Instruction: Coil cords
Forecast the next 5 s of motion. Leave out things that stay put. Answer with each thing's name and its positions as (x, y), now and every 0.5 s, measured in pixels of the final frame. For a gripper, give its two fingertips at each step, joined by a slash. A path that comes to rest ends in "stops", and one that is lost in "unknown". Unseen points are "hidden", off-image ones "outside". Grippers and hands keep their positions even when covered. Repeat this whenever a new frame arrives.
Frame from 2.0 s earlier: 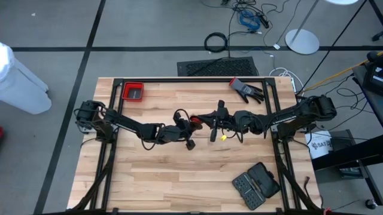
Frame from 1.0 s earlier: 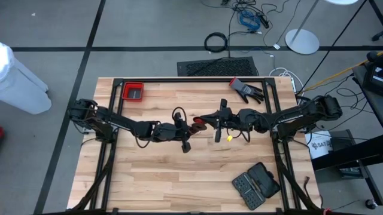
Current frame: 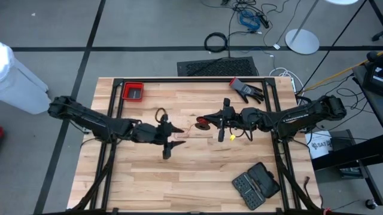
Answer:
spool of red wire: (202, 124) (202, 127) (202, 127) (202, 127) (202, 128) (202, 128) (202, 126) (197, 124) (190, 124) (188, 126) (186, 128)
robot's left gripper: (184, 132)/(185, 142) (193, 130)/(194, 141) (194, 125)/(196, 135) (196, 127)/(197, 136) (198, 127)/(199, 136) (199, 130)/(199, 132) (199, 130)/(199, 130) (196, 129)/(196, 129) (185, 128)/(185, 128) (184, 131)/(184, 131) (182, 133)/(182, 133)
robot's right gripper: (203, 117)/(203, 117) (203, 121)/(203, 121) (203, 121)/(203, 121) (203, 121)/(203, 121) (202, 122)/(202, 122) (202, 122)/(202, 122) (203, 124)/(203, 122) (212, 127)/(212, 121) (199, 139)/(199, 133) (174, 145)/(174, 136) (172, 143)/(172, 135)

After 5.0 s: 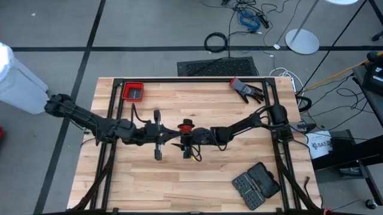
spool of red wire: (186, 128) (178, 128) (178, 128) (178, 128) (178, 129) (174, 131) (172, 134) (172, 137) (172, 134) (171, 145) (171, 140)
robot's left gripper: (182, 133)/(182, 133) (174, 133)/(174, 133) (174, 134)/(174, 134) (174, 134)/(174, 134) (174, 134)/(174, 134) (170, 136)/(170, 136) (168, 139)/(168, 139) (167, 141)/(167, 141) (166, 139)/(166, 139) (165, 148)/(165, 148) (166, 144)/(166, 144)
robot's right gripper: (172, 143)/(172, 135) (173, 143)/(174, 135) (173, 142)/(174, 133) (173, 141)/(173, 136) (174, 139)/(174, 139) (191, 140)/(191, 140) (209, 138)/(209, 138) (221, 138)/(221, 138) (223, 139)/(223, 139) stops

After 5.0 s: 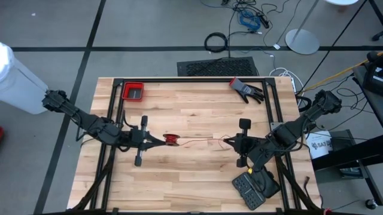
spool of red wire: (171, 140) (173, 145) (184, 151) (186, 156) (182, 158) (182, 164) (187, 166) (187, 164) (186, 165) (187, 166) (188, 168)
robot's left gripper: (166, 144)/(166, 144) (166, 148)/(166, 148) (178, 153)/(178, 153) (180, 158)/(180, 159) (176, 160)/(176, 160) (174, 166)/(174, 166) (181, 166)/(181, 166) (179, 165)/(179, 165) (179, 165)/(179, 165) (177, 164)/(177, 164) (180, 168)/(180, 168)
robot's right gripper: (224, 140)/(224, 140) (215, 146)/(215, 146) (206, 149)/(206, 149) (202, 147)/(202, 147) (204, 148)/(204, 148) (205, 142)/(205, 142) (201, 144)/(201, 144) (207, 149)/(207, 149) (214, 152)/(214, 152) (221, 157)/(221, 157) (211, 151)/(211, 151)

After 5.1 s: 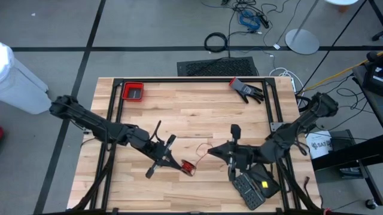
spool of red wire: (188, 168) (190, 172) (189, 175) (188, 179) (188, 182) (191, 183) (191, 183) (194, 177) (196, 170) (197, 165) (197, 161)
robot's left gripper: (180, 168)/(180, 168) (183, 172)/(183, 172) (182, 174)/(182, 174) (180, 178)/(180, 178) (178, 181)/(178, 181) (183, 183)/(183, 183) (181, 185)/(181, 185) (186, 178)/(186, 178) (184, 177)/(184, 177) (189, 168)/(189, 168) (190, 162)/(190, 162)
robot's right gripper: (208, 151)/(208, 151) (195, 150)/(195, 150) (188, 154)/(188, 154) (187, 157)/(187, 157) (186, 156)/(186, 156) (186, 157)/(186, 157) (189, 162)/(189, 162) (191, 166)/(190, 164) (202, 163)/(200, 157) (211, 162)/(209, 154) (208, 160)/(206, 153)

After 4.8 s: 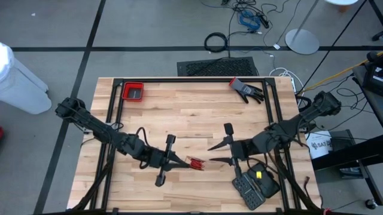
spool of red wire: (197, 164) (197, 158) (197, 158) (197, 158) (197, 158) (197, 158) (197, 157) (197, 156) (198, 151) (202, 148) (203, 153)
robot's left gripper: (189, 167)/(189, 167) (190, 162)/(190, 162) (190, 162)/(190, 162) (190, 162)/(190, 162) (190, 162)/(190, 162) (190, 162)/(190, 162) (190, 162)/(190, 162) (191, 159)/(191, 160) (184, 150)/(184, 163) (182, 140)/(184, 152) (195, 145)/(195, 157)
robot's right gripper: (210, 159)/(208, 152) (205, 159)/(204, 151) (206, 162)/(205, 158) (206, 159)/(205, 155) (207, 155)/(207, 151) (205, 156)/(204, 151) (204, 154)/(203, 151) (203, 152)/(203, 152) (204, 146)/(204, 146) (208, 143)/(208, 143) (210, 148)/(210, 148)

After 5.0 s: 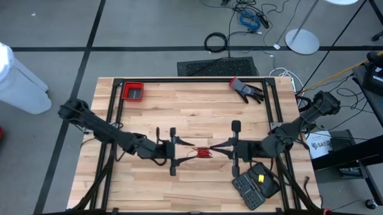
spool of red wire: (203, 153) (203, 153) (203, 152) (204, 151) (208, 149) (209, 146) (212, 145) stops
robot's left gripper: (195, 145)/(195, 157) (197, 145)/(197, 155) (197, 146)/(198, 150) (196, 145)/(196, 145) (194, 144)/(194, 145) (192, 144)/(192, 144) (187, 141)/(187, 141) (178, 141)/(178, 141) (170, 137)/(170, 137) (164, 135)/(164, 135) (157, 134)/(157, 134)
robot's right gripper: (210, 148)/(210, 148) (210, 148)/(210, 148) (210, 148)/(210, 148) (211, 145)/(211, 145) (214, 145)/(214, 145) (215, 142)/(215, 142) (217, 142)/(217, 142) stops

